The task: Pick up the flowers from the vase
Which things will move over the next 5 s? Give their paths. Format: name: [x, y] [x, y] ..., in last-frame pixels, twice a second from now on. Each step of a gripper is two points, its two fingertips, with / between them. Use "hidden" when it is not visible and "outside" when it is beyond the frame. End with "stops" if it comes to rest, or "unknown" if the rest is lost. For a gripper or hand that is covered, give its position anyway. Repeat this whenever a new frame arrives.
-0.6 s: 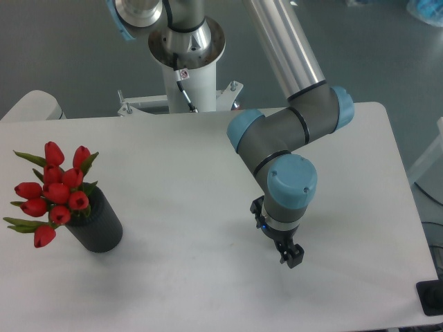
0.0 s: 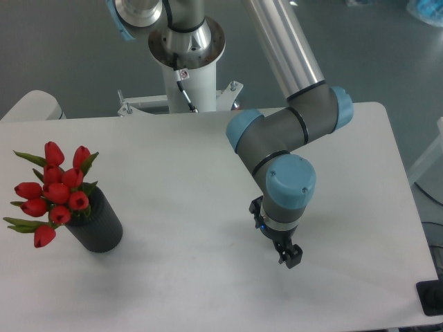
red tulip bouquet: [55, 195] [55, 195] [55, 195] [55, 195] [55, 195] [55, 195] [55, 195] [55, 194] [53, 189] [51, 184] [51, 183]
gripper: [283, 259]/[261, 226] [275, 260]/[254, 227] [246, 251]/[227, 218] [209, 230]/[190, 196] [176, 222]/[154, 188] [142, 213]/[120, 177] [112, 210]/[93, 171] [95, 212]/[79, 172] [77, 213]/[63, 172] [71, 216]/[58, 176] [60, 203]/[57, 193]

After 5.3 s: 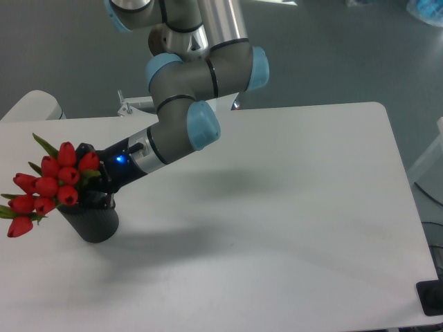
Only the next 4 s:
red tulip bouquet: [53, 187] [57, 177] [62, 172] [72, 164] [79, 158] [97, 178] [140, 219] [193, 246] [224, 252]
gripper: [59, 198]/[58, 194] [58, 189]/[56, 184] [59, 186]/[56, 181] [65, 178]/[62, 172] [69, 171]/[65, 165] [82, 181]/[78, 175] [142, 236]/[138, 232] [202, 247]/[198, 244] [250, 247]/[246, 244]

